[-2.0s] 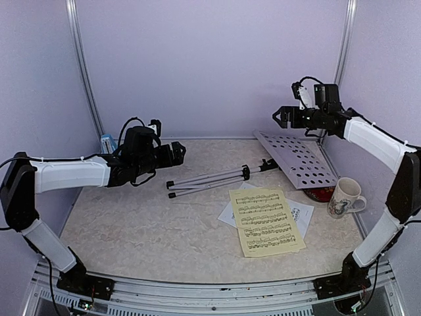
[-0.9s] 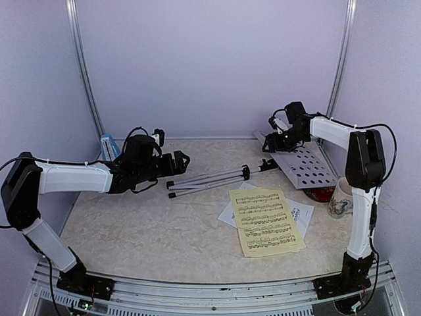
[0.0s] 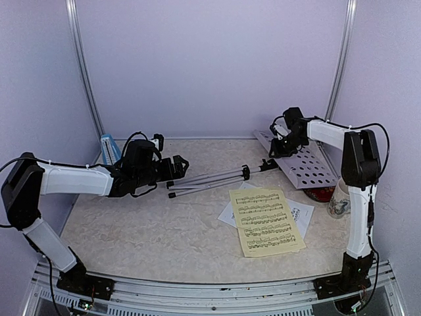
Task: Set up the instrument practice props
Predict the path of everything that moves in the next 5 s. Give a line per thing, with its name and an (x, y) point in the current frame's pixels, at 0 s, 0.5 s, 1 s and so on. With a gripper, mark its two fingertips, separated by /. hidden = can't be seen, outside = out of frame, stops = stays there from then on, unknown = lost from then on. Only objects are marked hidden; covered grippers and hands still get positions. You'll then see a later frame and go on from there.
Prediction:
white perforated music stand: (276, 165) (276, 165) (274, 162) (267, 136) (242, 87) (221, 63) (202, 57) (189, 57) (180, 58) (178, 59) (176, 60)
robot's left gripper: (166, 168)/(188, 164) (164, 168)/(186, 164) (163, 165)/(185, 161) (162, 160)/(184, 155) (154, 142)/(174, 138) (155, 149)/(175, 147) (153, 152)/(172, 157) (154, 158)/(170, 167) (171, 150)/(178, 155) (179, 157)/(183, 160) (178, 155)/(180, 156)
robot's right gripper: (270, 156)/(276, 156) (272, 155)/(272, 155) (269, 150)/(269, 150) (260, 124)/(260, 124) (233, 95)/(233, 95) (213, 77)/(213, 77) (197, 83)/(197, 83) (189, 88)/(189, 88) (184, 88)/(184, 88) (183, 89)/(183, 89) (181, 90)/(181, 90)

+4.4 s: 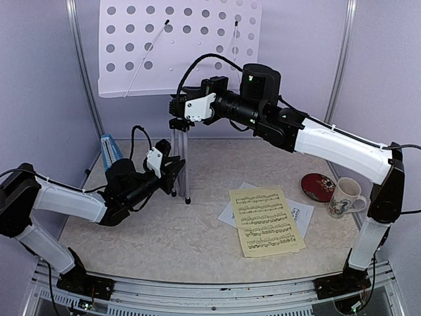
white perforated music stand: (178, 59) (176, 60) (177, 59) (179, 57) (185, 53) (178, 55) (172, 56) stops
robot's left gripper: (179, 158)/(183, 161) (178, 155)/(180, 156) (176, 148)/(186, 153) (174, 144)/(195, 156) (174, 146)/(193, 158) (172, 147)/(190, 158) (162, 151)/(178, 161) (156, 141)/(173, 150) (157, 142)/(175, 151) (157, 145)/(175, 153) (153, 147)/(172, 155)
robot's right gripper: (183, 89)/(183, 88) (181, 90)/(181, 90) (182, 88)/(182, 88) (181, 84)/(181, 84) (187, 80)/(187, 79) (180, 80)/(181, 76) (177, 82)/(178, 76) (175, 83)/(179, 66) (167, 93)/(177, 62) (177, 122)/(189, 90) (205, 170)/(216, 151)

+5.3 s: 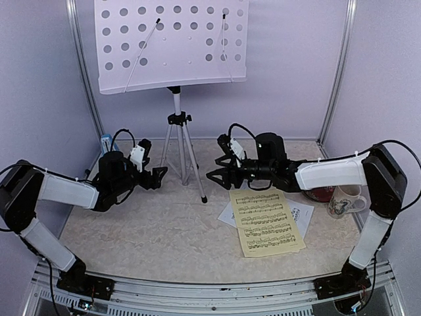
white perforated music stand: (172, 57) (172, 57) (172, 57) (173, 57) (173, 57) (172, 56) (171, 56) (176, 55) (185, 53) stops
robot's left gripper: (149, 159)/(166, 169) (149, 153)/(163, 161) (156, 149)/(167, 159) (164, 143)/(170, 149) (166, 148)/(168, 150) (164, 151)/(167, 153) (164, 155)/(166, 157) (167, 157)/(169, 159) (172, 151)/(174, 153) (172, 143)/(174, 145) (172, 142)/(174, 144)
robot's right gripper: (207, 176)/(216, 163) (199, 179)/(205, 170) (196, 186)/(201, 178) (192, 181)/(197, 175) (192, 177)/(193, 175) (198, 179)/(200, 177) (204, 182)/(205, 180) (210, 186)/(212, 184) (201, 188)/(203, 187) (192, 180)/(194, 179) (188, 180)/(189, 179)

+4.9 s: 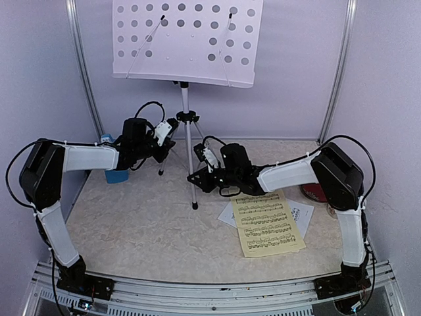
white perforated music stand: (185, 53) (185, 54) (185, 54) (185, 54) (185, 54) (185, 54) (189, 53) (195, 51) (200, 47) (203, 43) (205, 43)
robot's left gripper: (172, 142)/(174, 144) (168, 148)/(175, 156) (155, 153)/(167, 166) (154, 152)/(163, 166) (163, 154)/(170, 166) (167, 152)/(172, 160) (168, 152)/(171, 156) (170, 146)/(173, 150) (173, 140)/(175, 144) (172, 136)/(174, 139) (172, 135)/(174, 138)
robot's right gripper: (188, 180)/(190, 179) (184, 191)/(191, 186) (208, 170)/(220, 157) (216, 162)/(225, 143) (210, 157)/(216, 140) (210, 154)/(213, 144) (213, 152)/(213, 149) (223, 148)/(224, 146) (233, 144)/(234, 142) (236, 138)/(237, 136) (237, 138)/(238, 136)

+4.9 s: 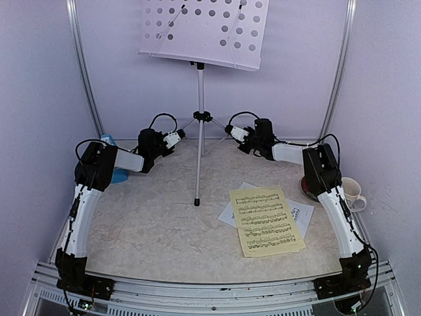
white perforated music stand: (205, 43) (205, 43) (205, 43) (205, 43) (205, 43) (205, 43) (205, 43) (205, 45) (212, 50) (215, 54) (216, 54)
robot's left gripper: (172, 135)/(174, 138) (166, 143)/(171, 152) (163, 143)/(173, 155) (168, 136)/(182, 142) (184, 174)/(195, 179) (196, 172)/(203, 174) (202, 180)/(206, 181) (204, 184)/(205, 184) (213, 203)/(214, 203) (213, 220)/(215, 221) (206, 226)/(214, 229)
robot's right gripper: (237, 138)/(238, 136) (239, 146)/(244, 136) (236, 138)/(248, 122) (236, 132)/(251, 122) (239, 133)/(252, 132) (251, 96)/(261, 109) (255, 81)/(264, 95) (257, 114)/(269, 124) (263, 131)/(277, 138) (267, 149)/(282, 153) (273, 180)/(288, 181)

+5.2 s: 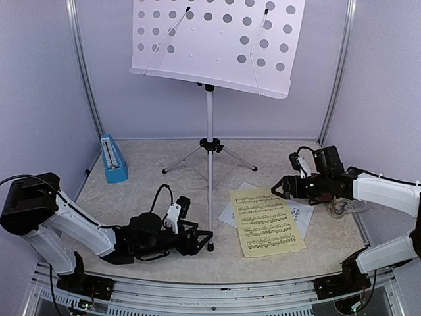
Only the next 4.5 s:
yellow sheet music: (265, 221) (265, 221) (265, 221) (265, 221) (265, 221) (266, 223) (276, 202) (279, 176) (246, 174) (233, 167)
white sheet music: (266, 215) (266, 215) (266, 215) (266, 215) (266, 215) (267, 222) stops
robot's left gripper: (198, 226)/(212, 234) (233, 236)/(241, 259) (244, 247)/(245, 268) (253, 244)/(252, 260) (251, 252)/(251, 253) (248, 261)/(247, 261) (267, 200)/(267, 200) (260, 187)/(261, 187) (233, 160)/(233, 160) (233, 137)/(233, 137)
robot's right gripper: (273, 190)/(289, 191) (283, 179)/(298, 182) (289, 183)/(302, 186) (290, 184)/(302, 189) (296, 180)/(308, 185) (298, 180)/(309, 185) (315, 148)/(332, 152) (322, 142)/(341, 146) (303, 145)/(317, 141) (289, 156)/(301, 135)

